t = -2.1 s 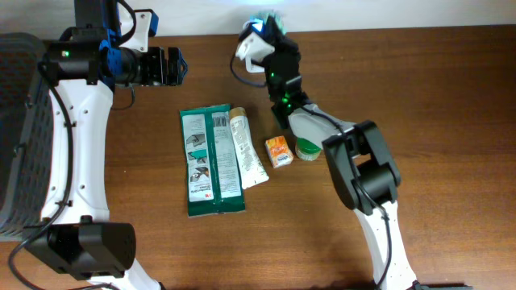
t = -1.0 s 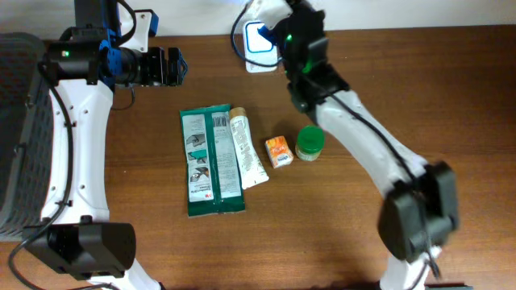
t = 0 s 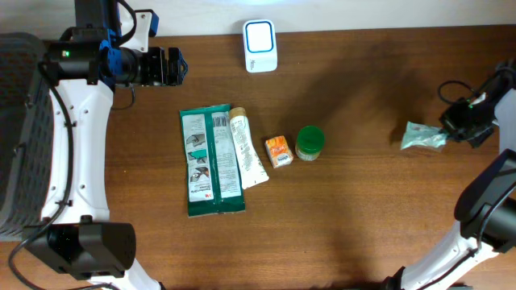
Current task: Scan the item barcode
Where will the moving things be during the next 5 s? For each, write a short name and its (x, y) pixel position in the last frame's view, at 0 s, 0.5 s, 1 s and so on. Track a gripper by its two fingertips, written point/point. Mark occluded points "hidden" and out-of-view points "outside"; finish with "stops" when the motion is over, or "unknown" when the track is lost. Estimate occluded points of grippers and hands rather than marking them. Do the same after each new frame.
pale teal wipes packet: (425, 136) (434, 141) stops
jar with green lid: (310, 143) (310, 143) (310, 143) (310, 143) (308, 139) (310, 134) (320, 140) stops
robot's right gripper: (442, 133)/(443, 133) (414, 92)/(450, 110) (291, 109)/(329, 114) (289, 133)/(324, 143) (299, 143)/(320, 142) (308, 137)/(316, 117) (316, 147)/(328, 116) (299, 127)/(336, 136) (302, 133)/(335, 141) (311, 141)/(332, 140) (316, 135)/(325, 116)

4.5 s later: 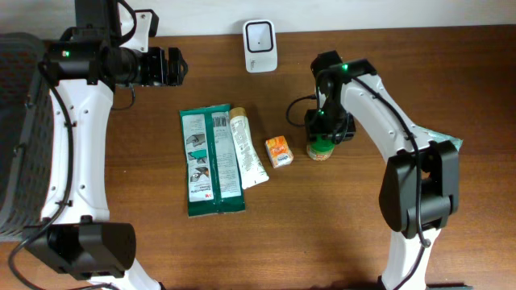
jar with green lid: (321, 144) (318, 143) (317, 143) (319, 143) (321, 143) hidden hidden hidden hidden (266, 75) (318, 121)
robot's right gripper: (311, 141)/(332, 140) (316, 135)/(325, 116) (308, 136)/(331, 112) (304, 148)/(330, 129) (312, 145)/(328, 132) (286, 108)/(301, 103) (294, 58)/(305, 59) (261, 27)/(271, 10) (260, 24)/(265, 5) (249, 54)/(258, 34) (307, 121)/(321, 108)

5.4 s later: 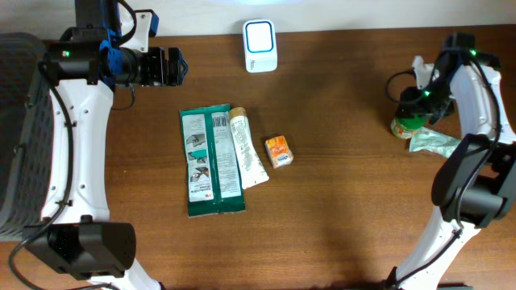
small orange tissue pack: (279, 151) (279, 151) (279, 151) (279, 152) (282, 149) (292, 135) (291, 135) (291, 135) (289, 136) (293, 93) (304, 62)
robot's right gripper: (399, 115)/(417, 114) (393, 95)/(427, 100) (294, 113)/(307, 113) (259, 158)/(259, 158) (265, 160)/(265, 160) (304, 121)/(304, 121) (294, 120)/(305, 123) (289, 140)/(303, 146) (293, 142)/(294, 142) (299, 104)/(299, 104) (310, 75)/(310, 75)

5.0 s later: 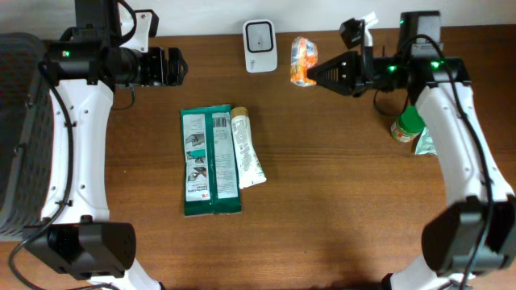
small orange tissue pack: (304, 62) (293, 56) (282, 21) hidden hidden (333, 67) (370, 111) (380, 127) stops
robot's right gripper: (310, 75)/(310, 75) (300, 70)/(300, 70) (286, 15)/(287, 15) (279, 29)/(279, 29) (274, 35)/(274, 35) (316, 50)/(317, 50) (377, 116)/(377, 116) (337, 104)/(355, 106) (246, 142)/(267, 139) (245, 150)/(267, 144) (239, 157)/(257, 154)

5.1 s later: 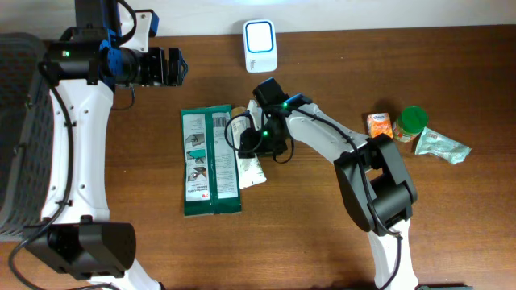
white tube with gold cap: (247, 148) (263, 126) (297, 76) (295, 53) hidden (281, 41) (275, 37) (265, 30) (327, 82) (361, 135) (368, 138)
robot's right gripper: (240, 156)/(255, 155) (250, 152)/(250, 152) (300, 97)/(300, 97) (279, 43)/(279, 43) (284, 39)/(284, 39) (285, 40)/(285, 39) (285, 43)/(285, 43) (273, 52)/(273, 51) (335, 110)/(335, 110) (361, 142)/(381, 142) (316, 112)/(335, 110)

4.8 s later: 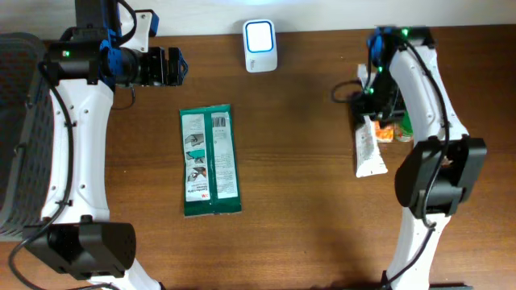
flat green and white package: (210, 160) (210, 160) (210, 160) (210, 160) (210, 160) (211, 161) (215, 162) (219, 163) (225, 160) (237, 143) (249, 125)
robot's left gripper: (147, 60)/(186, 61) (147, 60)/(186, 61) (147, 60)/(186, 61) (148, 63)/(187, 64) (185, 122)/(185, 122) (194, 149)/(194, 149) (200, 155)/(200, 155) (206, 162)/(206, 162) (206, 162)/(209, 160) (175, 127)/(184, 124) (173, 128)/(185, 124)
robot's right gripper: (355, 130)/(376, 129) (234, 148)/(252, 145) (219, 163)/(238, 164) (221, 164)/(238, 165) (219, 166)/(236, 167) (226, 162)/(241, 163) (217, 165)/(227, 167) (227, 165)/(235, 168) (230, 163)/(230, 163) (265, 172)/(265, 172) (254, 136)/(254, 136)

